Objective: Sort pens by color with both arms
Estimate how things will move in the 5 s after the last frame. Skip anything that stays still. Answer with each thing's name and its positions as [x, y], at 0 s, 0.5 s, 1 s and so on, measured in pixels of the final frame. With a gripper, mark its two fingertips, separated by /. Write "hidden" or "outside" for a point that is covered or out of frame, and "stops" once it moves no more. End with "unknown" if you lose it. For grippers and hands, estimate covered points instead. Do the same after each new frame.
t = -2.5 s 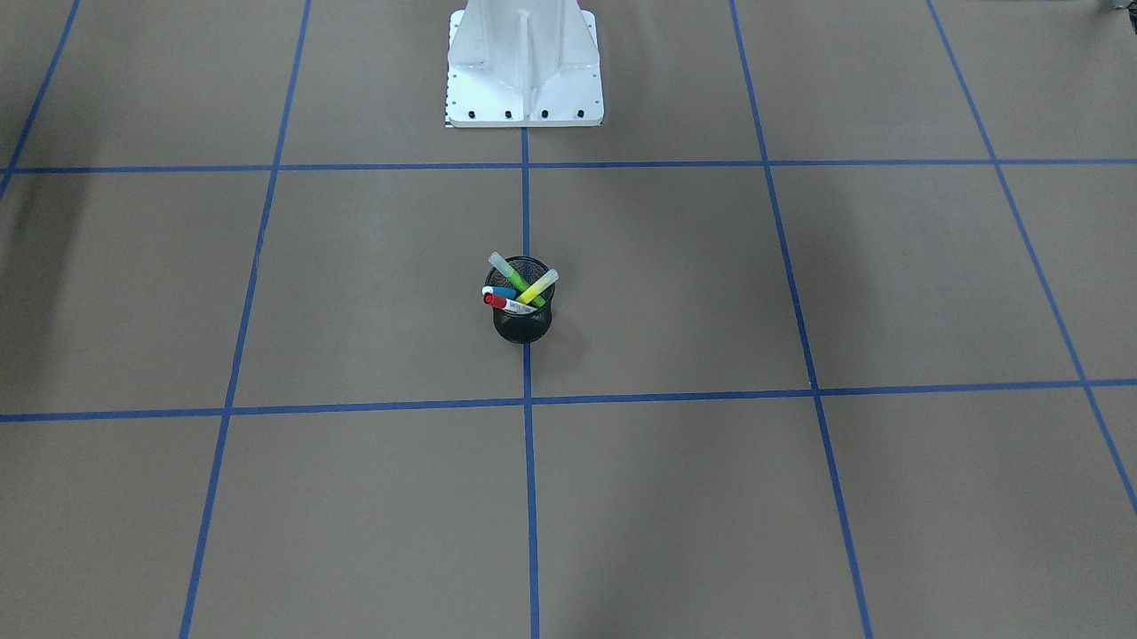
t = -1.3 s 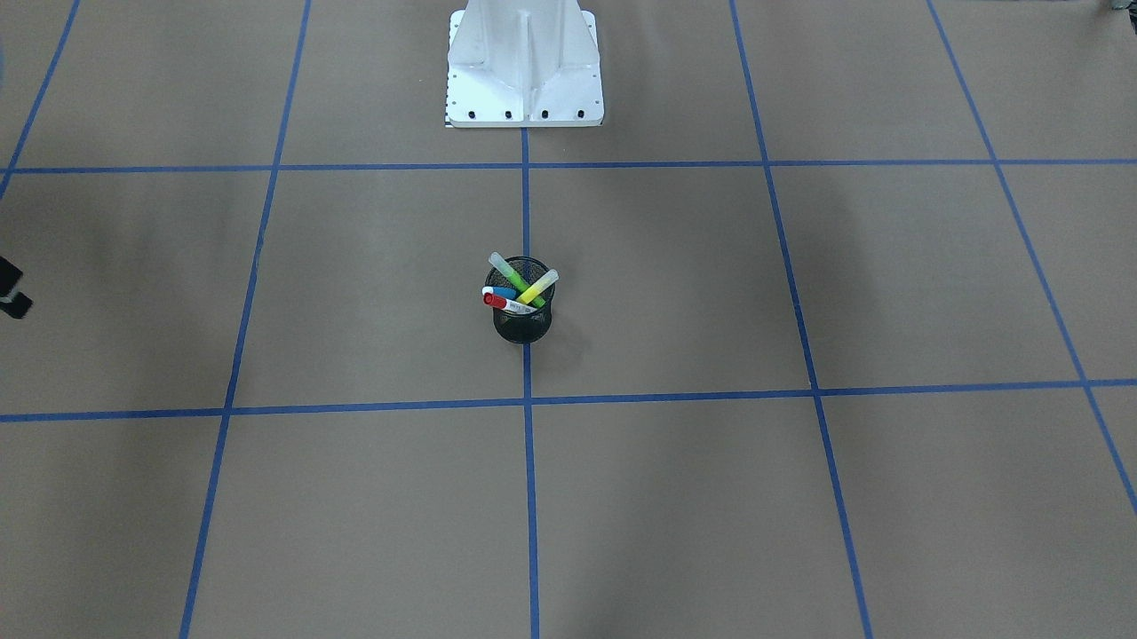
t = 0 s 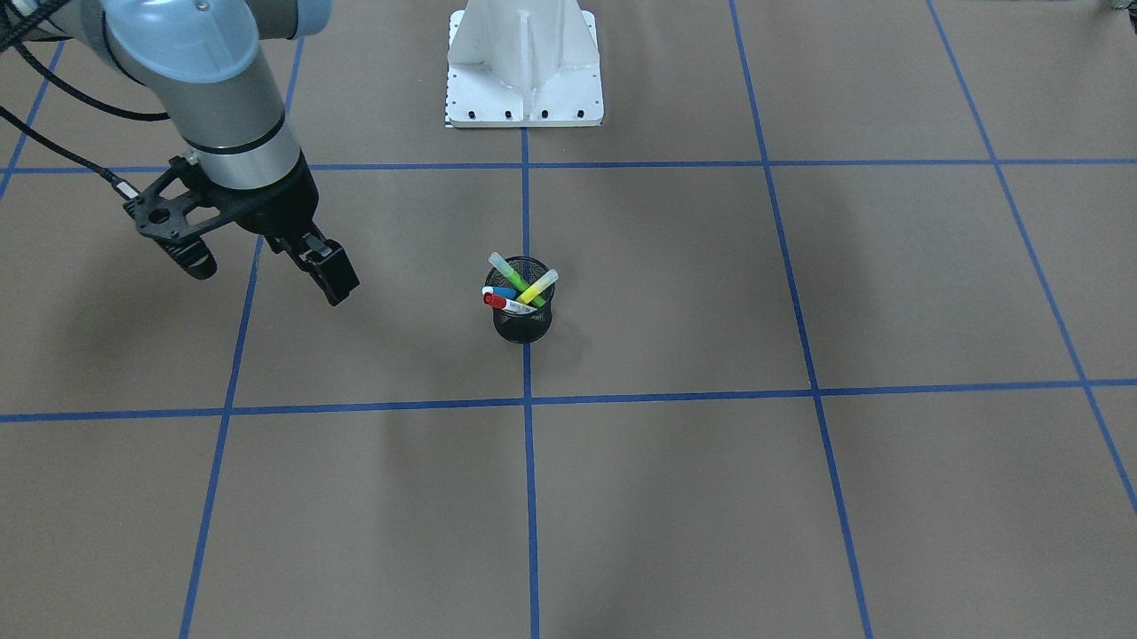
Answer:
robot's right gripper: [337, 299]/[284, 252] [396, 269]/[340, 231] [441, 261]/[384, 235] [467, 284]/[409, 262] [486, 295]/[432, 275] [493, 296]/[437, 277] [478, 292]/[424, 270] [486, 288]/[431, 266] stops

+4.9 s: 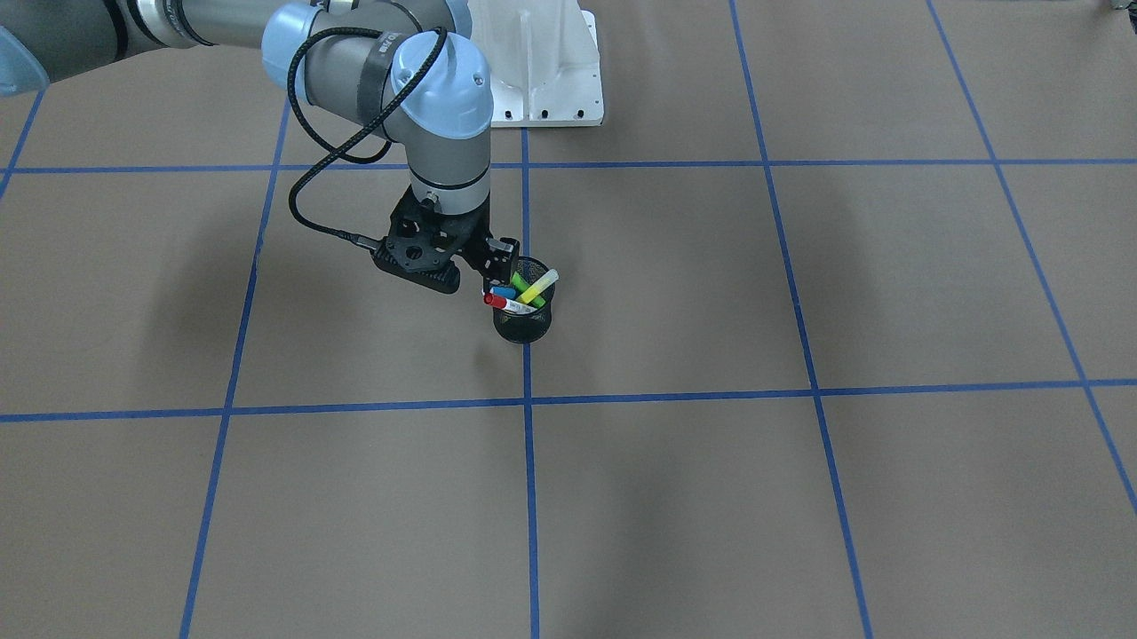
robot's left gripper: outside outside outside outside outside outside outside outside/[1069, 232] [1012, 228]/[938, 223] [901, 227]/[831, 225] [847, 226]/[777, 227]
robot's right gripper: [486, 287]/[430, 267] [481, 293]/[426, 273] [495, 304]/[440, 287] [499, 299]/[455, 285] [501, 295]/[459, 283] [496, 294]/[463, 285] [494, 300]/[461, 290] [492, 305]/[460, 295] [490, 309]/[459, 297] [507, 322]/[477, 310] [517, 313]/[487, 301]

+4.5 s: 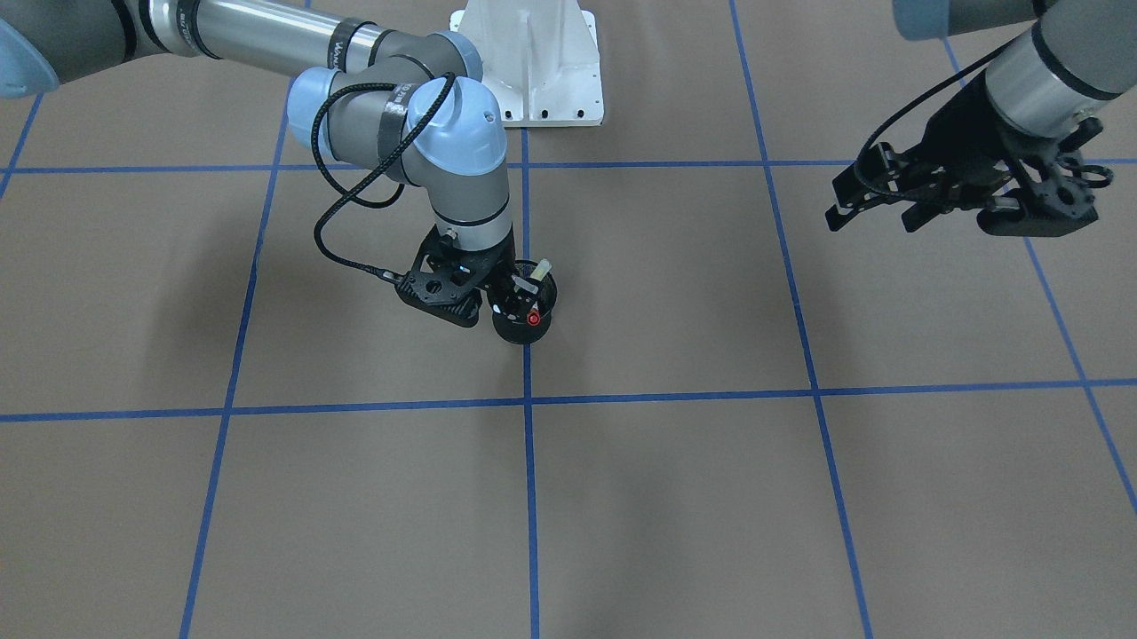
blue pen: hidden hidden hidden [509, 301] [497, 294] [464, 283] [427, 279] [362, 337] [297, 395] [269, 421] [269, 422]
robot's left gripper: [901, 227]/[831, 225] [847, 226]/[777, 227] [841, 225]/[771, 226] [808, 229]/[738, 233] [764, 238]/[692, 245] [754, 241]/[682, 247] [710, 256]/[639, 267] [648, 272]/[576, 290] [589, 295]/[518, 322] [559, 296]/[493, 329] [548, 292]/[488, 325]
robot's right gripper: [507, 322]/[477, 310] [517, 313]/[487, 301] [513, 309]/[491, 300] [510, 302]/[496, 296] [500, 280]/[486, 274] [470, 247]/[455, 240] [415, 266]/[399, 259] [297, 353]/[280, 347] [259, 389]/[243, 383] [278, 402]/[263, 398] [282, 396]/[268, 394]

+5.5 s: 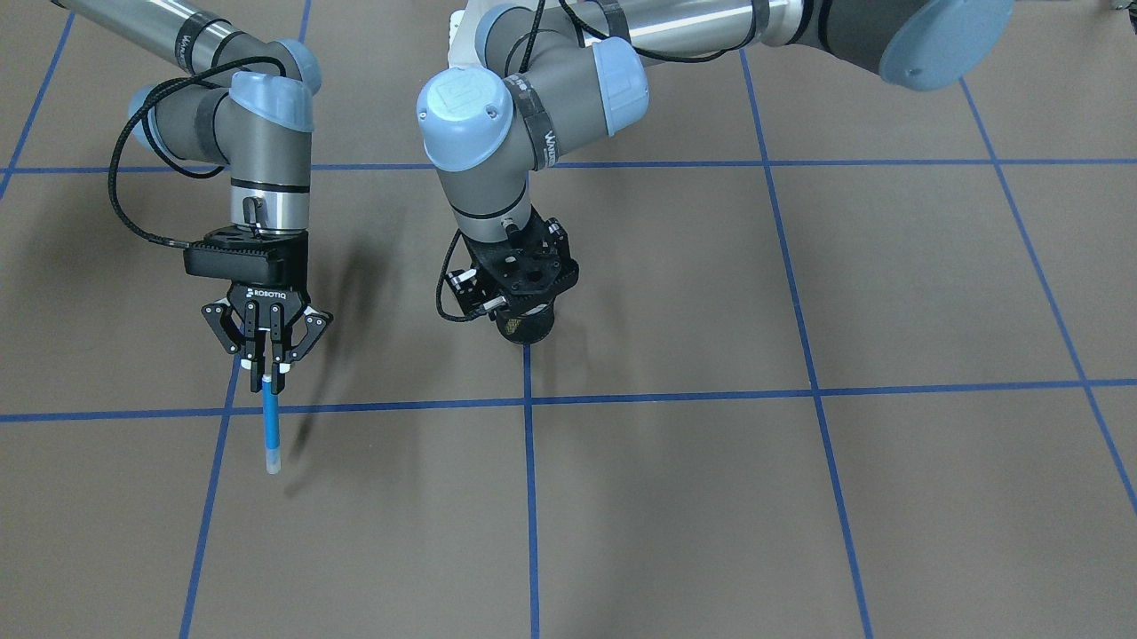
blue pen: [270, 422] [288, 421] [300, 421] [308, 422] [317, 422] stops
red and white marker: [524, 309] [524, 309] [524, 309] [524, 309] hidden hidden hidden hidden hidden [503, 291] [477, 299]
robot's left gripper: [547, 285]/[492, 314] [536, 288]/[495, 310] [534, 292]/[500, 311] [536, 295]/[503, 314] [539, 298]/[505, 318] [538, 302]/[509, 318] [533, 306]/[515, 316] [529, 307]/[518, 314] [528, 298]/[516, 304] [526, 272]/[513, 278] [502, 271]/[488, 277]
robot's right gripper: [275, 394]/[260, 392] [283, 390]/[267, 388] [305, 392]/[291, 391] [314, 391]/[300, 391] [336, 385]/[292, 384] [329, 364]/[256, 364] [218, 355]/[142, 350] [159, 361]/[79, 345] [144, 345]/[62, 320] [147, 335]/[66, 310] [112, 323]/[27, 293]

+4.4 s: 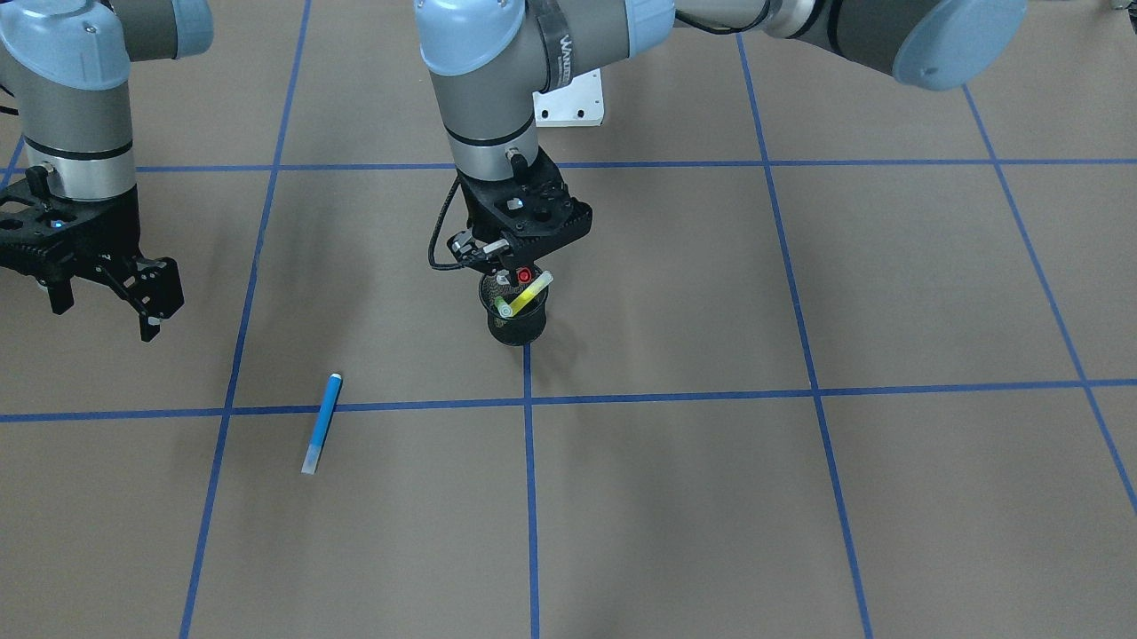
red and white marker: [510, 289] [485, 297] [452, 312] [404, 343] [394, 365] [407, 380] [420, 396] [412, 397] [384, 385] [357, 373] [360, 373]
robot's left gripper: [527, 276]/[515, 282] [511, 267]/[497, 273] [466, 308]/[451, 313] [412, 337]/[398, 340] [396, 341]/[384, 343] [409, 351]/[397, 353] [436, 368]/[424, 369] [452, 357]/[398, 359] [451, 331]/[372, 326] [569, 347]/[491, 347] [697, 377]/[620, 386]
robot's right gripper: [147, 338]/[66, 313] [131, 327]/[49, 299] [53, 294]/outside [30, 257]/outside [20, 247]/outside [20, 241]/outside stops

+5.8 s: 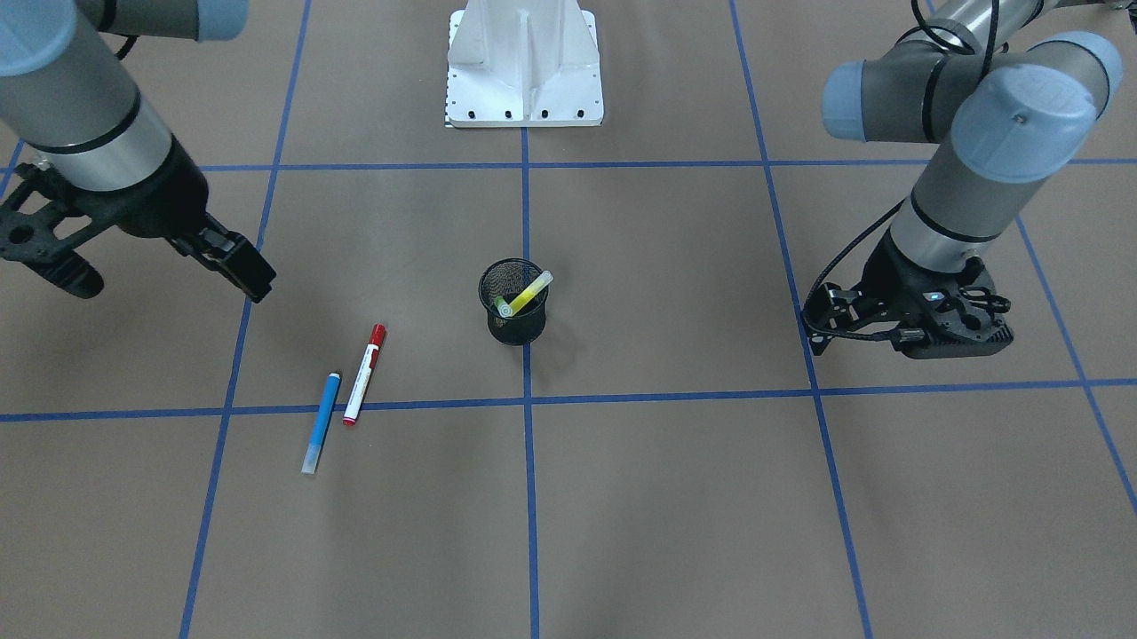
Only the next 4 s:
robot's left gripper: [887, 347]/[813, 351] [989, 335]/[911, 332] [1064, 318]/[987, 311] [1089, 314]/[1015, 308] [1104, 309]/[1032, 302] [1135, 308]/[1063, 301] outside/[1072, 300] stops
robot's right gripper: [257, 293]/[190, 252] [373, 283]/[320, 230] [419, 288]/[366, 235] [444, 295]/[390, 243] [466, 282]/[406, 235] [482, 269]/[419, 228] [482, 267]/[419, 229] [480, 268]/[416, 230] [474, 272]/[412, 233]

